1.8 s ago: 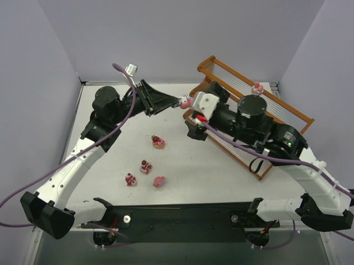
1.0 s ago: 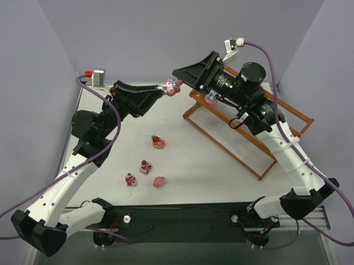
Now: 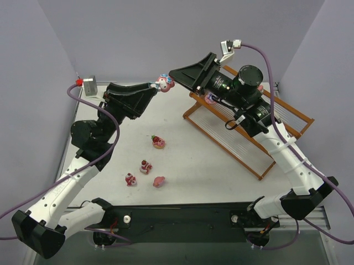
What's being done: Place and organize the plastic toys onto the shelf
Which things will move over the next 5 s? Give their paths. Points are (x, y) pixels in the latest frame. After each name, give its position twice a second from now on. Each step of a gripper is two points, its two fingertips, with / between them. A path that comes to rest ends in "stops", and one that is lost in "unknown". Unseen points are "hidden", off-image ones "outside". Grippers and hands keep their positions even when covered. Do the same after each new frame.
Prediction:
pink bunny figure with blue bow: (163, 83) (160, 81) (163, 82) (200, 72) hidden hidden hidden hidden hidden hidden (225, 71)
robot's left gripper: (153, 83)/(154, 87) (151, 80)/(153, 85) (153, 83)/(155, 87) (137, 95)/(146, 99) (141, 108)/(152, 110) (143, 112)/(155, 113) stops
robot's right gripper: (169, 75)/(172, 78) (163, 78)/(165, 80) (161, 79)/(163, 80) (199, 70)/(205, 68) (218, 84)/(224, 80) (226, 76)/(232, 71) (222, 75)/(227, 70) (220, 74)/(224, 69) (218, 74)/(224, 67) (217, 72)/(228, 62) (213, 69)/(231, 55)

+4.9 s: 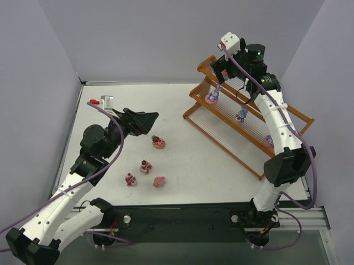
robot's left gripper: (144, 113)/(157, 113) (134, 120)/(150, 118) (115, 127)/(133, 120) (115, 128)/(132, 122) (115, 128)/(132, 122) (117, 128)/(135, 123) (125, 129)/(142, 124) (130, 129)/(147, 125) (131, 129)/(148, 126) stops
robot's right gripper: (214, 70)/(230, 56) (189, 89)/(206, 69) (165, 173)/(171, 154) (159, 190)/(159, 173) (156, 184)/(156, 178) (162, 170)/(164, 163) (211, 128)/(218, 122) (267, 118)/(277, 116) (276, 115)/(285, 112) (280, 115)/(290, 113) (280, 114)/(289, 112)

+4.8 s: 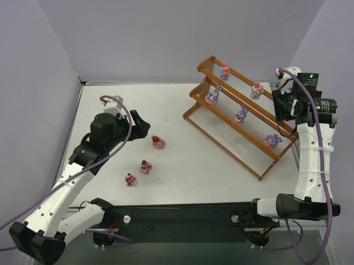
robot's left gripper: (131, 127)/(149, 125) (132, 127)/(150, 125) (132, 127)/(150, 125) (132, 127)/(149, 125) (132, 127)/(150, 125) (132, 127)/(150, 125) (127, 129)/(145, 124) (90, 112)/(112, 105) (86, 107)/(110, 102) (92, 109)/(116, 105) (93, 109)/(117, 105)
robot's right gripper: (280, 115)/(290, 113) (279, 113)/(289, 111) (280, 113)/(289, 111) (282, 113)/(291, 113) (278, 112)/(293, 111) (279, 95)/(304, 95) (201, 120)/(216, 104) (150, 170)/(154, 157) (141, 169)/(144, 160) (140, 167)/(144, 159) (142, 161)/(143, 159)

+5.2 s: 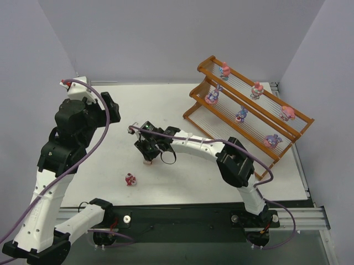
strawberry cake slice toy: (148, 160) (172, 138) hidden hidden hidden hidden hidden hidden hidden hidden hidden
robot's left gripper: (94, 109)/(117, 105) (97, 110)/(120, 106) (104, 114)/(126, 111) (109, 115)/(131, 113) (111, 115)/(133, 114) stops
robot's right gripper: (146, 158)/(148, 155) (169, 131)/(173, 131) (196, 136)/(199, 138) (216, 138)/(218, 141) (220, 136)/(223, 139) (221, 136)/(224, 139) (223, 138)/(225, 141) (225, 138)/(227, 141) stops

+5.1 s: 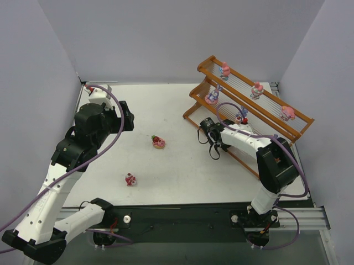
robot's left gripper: (111, 117)/(133, 116) (111, 117)/(133, 116) (111, 117)/(133, 116) (110, 117)/(132, 115) (107, 125)/(128, 122) (101, 126)/(123, 122) (96, 123)/(119, 119) (96, 123)/(119, 119) (97, 123)/(120, 119) (104, 124)/(126, 121) (124, 138)/(143, 136)
robot's right gripper: (227, 139)/(229, 142) (227, 140)/(229, 143) (225, 136)/(230, 145) (220, 131)/(228, 142) (197, 134)/(209, 140) (136, 164)/(144, 157) (126, 182)/(133, 172) (127, 176)/(129, 174) (145, 170)/(147, 167) (194, 150)/(198, 149) (212, 164)/(216, 165)

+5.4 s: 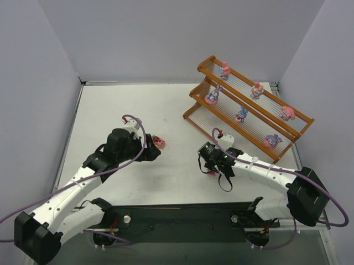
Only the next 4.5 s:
robot's left gripper: (144, 151)/(160, 152) (156, 153)/(171, 156) (155, 151)/(170, 155) (155, 151)/(170, 154) (154, 151)/(169, 154) (154, 151)/(169, 154) (154, 151)/(169, 155) (153, 153)/(168, 156) (153, 152)/(168, 156) (150, 150)/(165, 153)
robot's right gripper: (211, 165)/(215, 166) (205, 164)/(214, 167) (206, 168)/(214, 170) (206, 166)/(216, 168) (208, 166)/(213, 167) (235, 153)/(241, 154) (243, 153)/(249, 154) (250, 155)/(255, 156) stops

